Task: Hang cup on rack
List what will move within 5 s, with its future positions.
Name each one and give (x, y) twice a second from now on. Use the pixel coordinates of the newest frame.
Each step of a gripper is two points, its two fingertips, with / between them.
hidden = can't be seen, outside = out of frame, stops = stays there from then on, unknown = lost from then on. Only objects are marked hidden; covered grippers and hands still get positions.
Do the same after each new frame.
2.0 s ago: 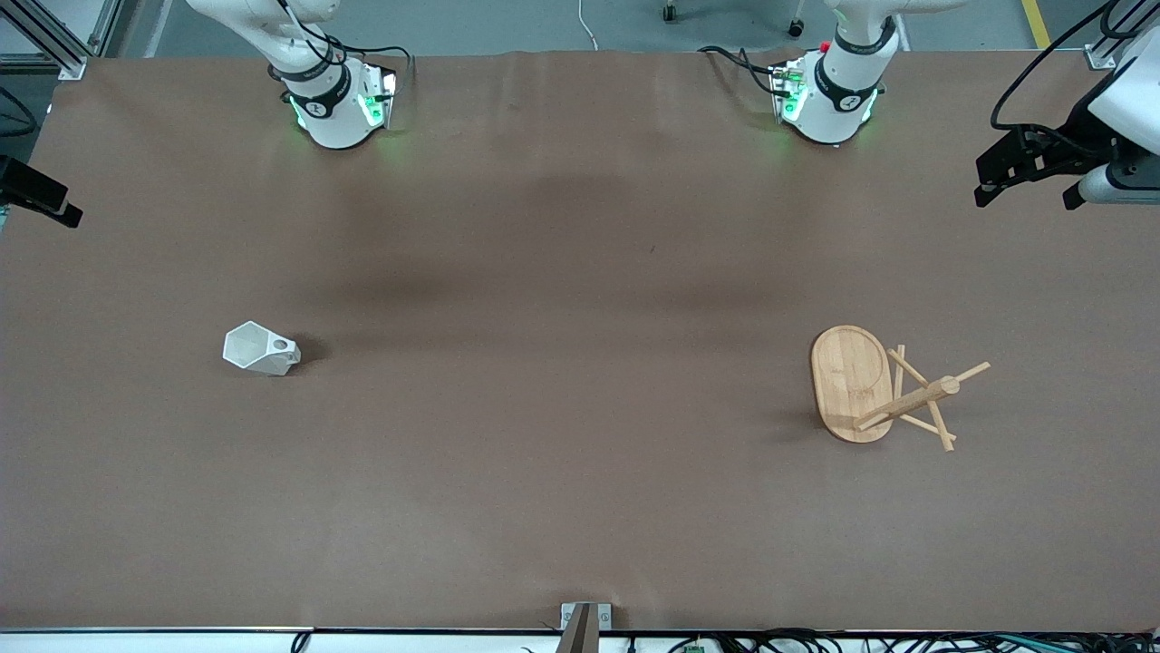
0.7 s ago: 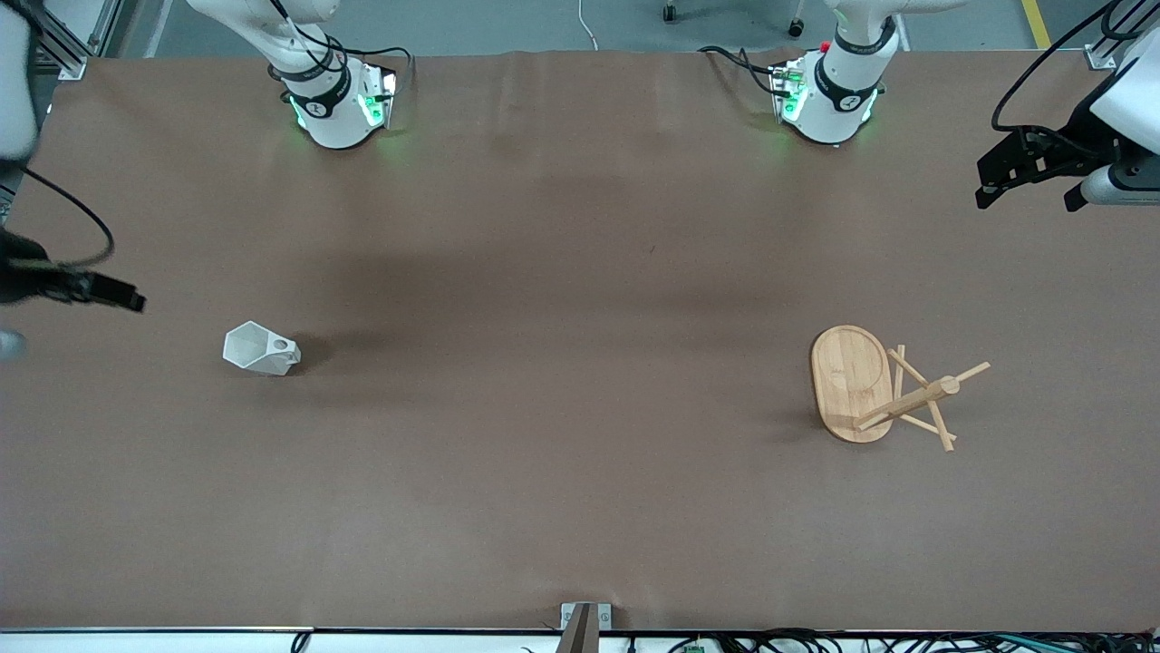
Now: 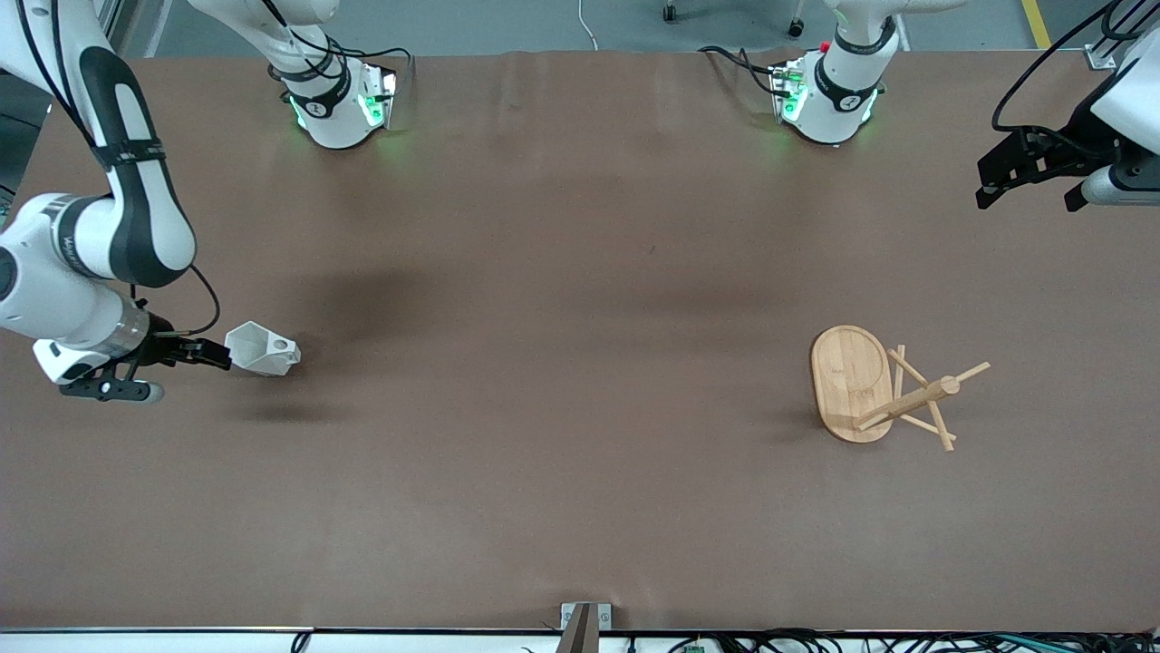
white faceted cup: (261, 348) (261, 348) (261, 348) (261, 351) (253, 350) (335, 330) (446, 297) (498, 265) (511, 241) (517, 225) (517, 221)
robot's left gripper: (983, 202)/(1065, 204) (986, 203)/(1068, 204) (1001, 202)/(1086, 205) (1009, 202)/(1094, 206) (994, 209)/(1078, 216) (882, 199)/(957, 223) (690, 169)/(742, 219) (614, 152)/(640, 212) (591, 158)/(610, 218) (559, 170)/(575, 229) (544, 170)/(558, 228)
robot's right gripper: (173, 359)/(223, 363) (198, 353)/(244, 356) (212, 352)/(247, 354) (232, 354)/(234, 354) (219, 356)/(222, 355) (285, 343)/(287, 342) (430, 307)/(431, 307) (488, 275)/(489, 275) (498, 249)/(499, 248) (507, 233)/(507, 232) (507, 231)/(507, 230)

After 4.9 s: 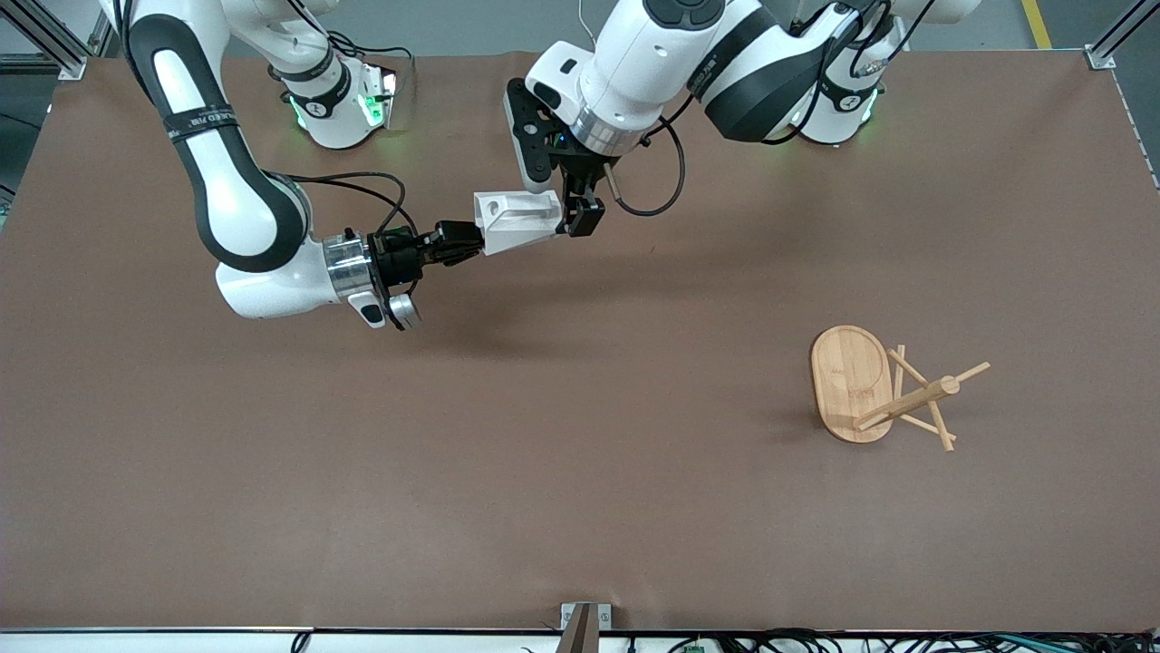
white faceted cup: (517, 221) (517, 221) (517, 221) (517, 221) (516, 221) (515, 221) (527, 237) (543, 257) (581, 286) (672, 331) (761, 349)
robot's left gripper: (546, 171)/(561, 229) (540, 177)/(553, 235) (534, 177)/(548, 234) (532, 181)/(547, 237) (530, 192)/(542, 240) (531, 197)/(541, 239) (534, 203)/(545, 245) (546, 218)/(558, 259) (590, 259)/(609, 301) (682, 298)/(717, 338) (759, 308)/(802, 341)
robot's right gripper: (507, 231)/(507, 230) (507, 231)/(507, 230) (507, 230)/(507, 229) (507, 228)/(508, 227) (507, 229)/(507, 228) (507, 229)/(507, 226) (490, 234)/(492, 214) (365, 263)/(384, 239) (203, 295)/(255, 283) (62, 313)/(142, 309) outside/(63, 229)

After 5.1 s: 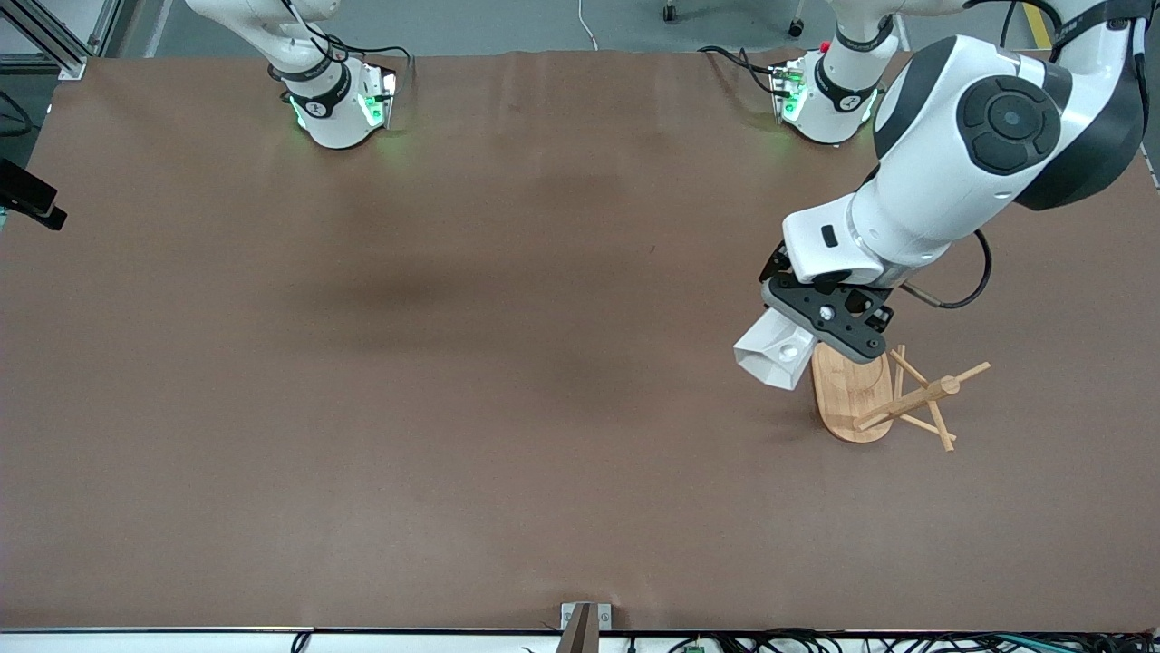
white faceted cup: (776, 348) (804, 323) (820, 324) (834, 332) (848, 340) (857, 350) (861, 362) (869, 366) (873, 372) (886, 389) (888, 385)
robot's left gripper: (770, 305)/(815, 336) (800, 285)/(845, 307) (804, 297)/(846, 317) (833, 301)/(873, 322) (844, 307)/(885, 328) (840, 322)/(881, 344) (847, 332)/(888, 354) (855, 335)/(896, 356) (856, 340)/(897, 361) (863, 337)/(917, 364) (871, 333)/(928, 360)
robot's right gripper: outside/(60, 223) outside/(73, 238) outside/(72, 248) outside/(63, 247) stops

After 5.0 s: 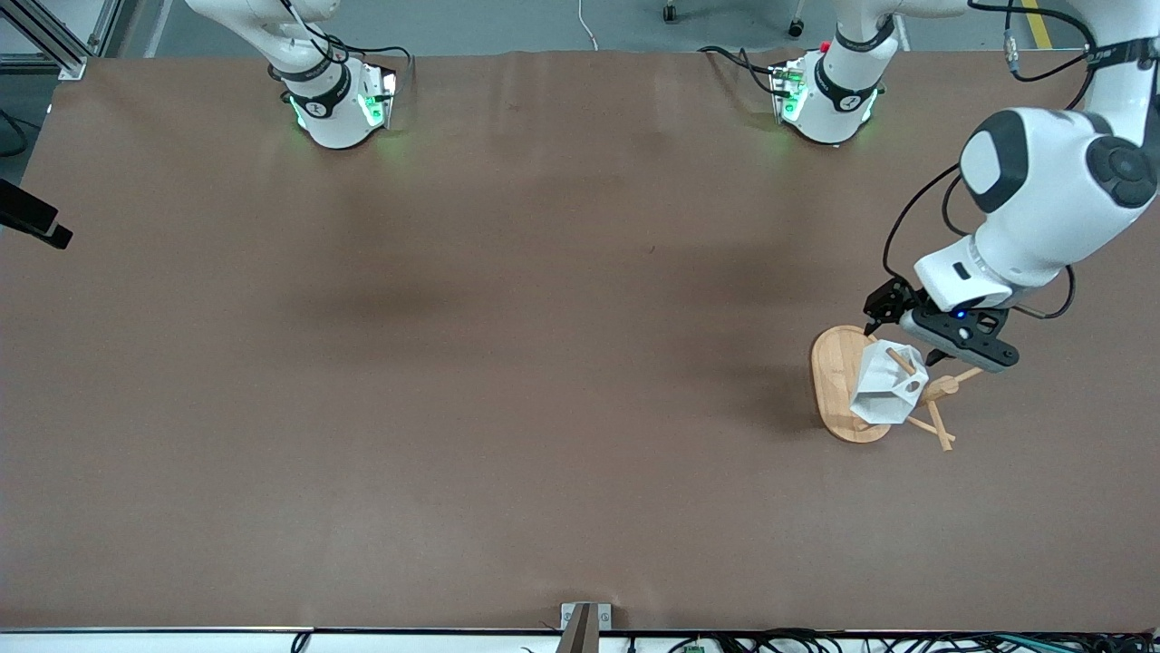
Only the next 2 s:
robot's left gripper: (870, 333)/(927, 361) (900, 273)/(967, 292) (946, 231)/(1030, 247) (964, 225)/(1048, 233) (948, 221)/(1029, 227)

